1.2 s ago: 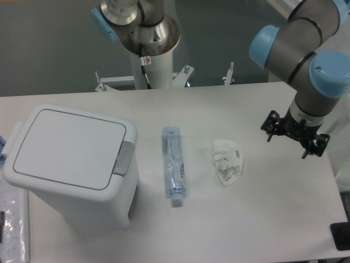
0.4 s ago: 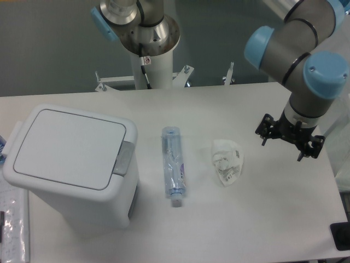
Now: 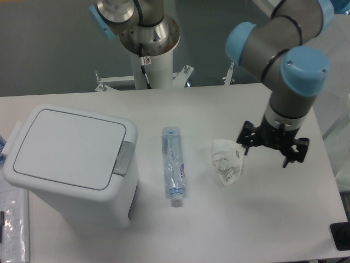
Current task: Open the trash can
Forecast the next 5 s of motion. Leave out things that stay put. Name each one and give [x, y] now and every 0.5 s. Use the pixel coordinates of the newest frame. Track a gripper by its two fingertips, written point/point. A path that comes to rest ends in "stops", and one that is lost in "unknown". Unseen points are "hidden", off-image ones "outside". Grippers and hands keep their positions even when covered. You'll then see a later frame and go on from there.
white trash can: [73, 165] [73, 165] [73, 165] [73, 165] [73, 165] [73, 165] [73, 165] [71, 161] [68, 155] stops
gripper: [283, 164]/[248, 153] [249, 170]/[211, 158] [214, 176]/[175, 161] [204, 177]/[165, 163] [181, 174]/[141, 159] [165, 174]/[126, 159] [166, 176]/[127, 161] [165, 176]/[127, 161] [181, 171]/[138, 157] [238, 183]/[195, 174] [289, 173]/[251, 163]

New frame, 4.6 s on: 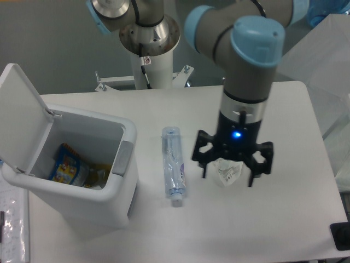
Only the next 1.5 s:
gripper: [245, 187]/[203, 179] [292, 172]/[255, 160] [291, 168]/[256, 155] [290, 169]/[255, 155]

